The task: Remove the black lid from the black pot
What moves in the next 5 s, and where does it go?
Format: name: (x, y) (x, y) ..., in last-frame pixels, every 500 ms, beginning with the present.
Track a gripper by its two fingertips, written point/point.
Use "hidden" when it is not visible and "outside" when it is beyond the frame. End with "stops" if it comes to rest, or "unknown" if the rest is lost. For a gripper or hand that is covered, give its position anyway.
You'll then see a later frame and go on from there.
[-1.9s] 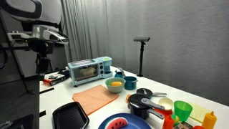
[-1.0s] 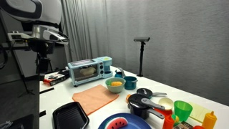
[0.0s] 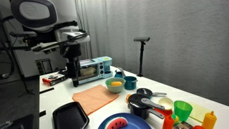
gripper: (77, 85)/(79, 77) (85, 83)/(87, 75) (90, 86)/(95, 77) (117, 88)/(121, 77) (142, 93)/(146, 81) (151, 104)/(157, 93) (153, 106)/(158, 97) (154, 105)/(158, 95) (155, 106)/(159, 97) (153, 109)/(157, 99) (150, 115)/(154, 108)

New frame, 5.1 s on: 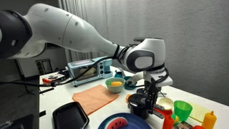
black lid with gray handle: (143, 102) (143, 102) (143, 102) (143, 102) (143, 102) (141, 100) (138, 94) (132, 90) (124, 88) (117, 87) (111, 86)
gripper: (151, 115)/(154, 108) (150, 114)/(153, 108) (148, 114)/(153, 105) (155, 111)/(160, 101) (154, 112)/(159, 102) (156, 111)/(158, 107) (151, 108)/(152, 105) (145, 95)/(146, 93) (138, 93)/(138, 90) (128, 91)/(128, 89) (122, 90)/(122, 88)

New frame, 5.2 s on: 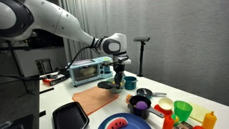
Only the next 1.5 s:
black lid with gray handle: (108, 85) (102, 85) (98, 85) (97, 85)
gripper: (119, 90)/(119, 88) (112, 89)/(113, 88) (108, 89)/(109, 87) (108, 89)/(109, 88)

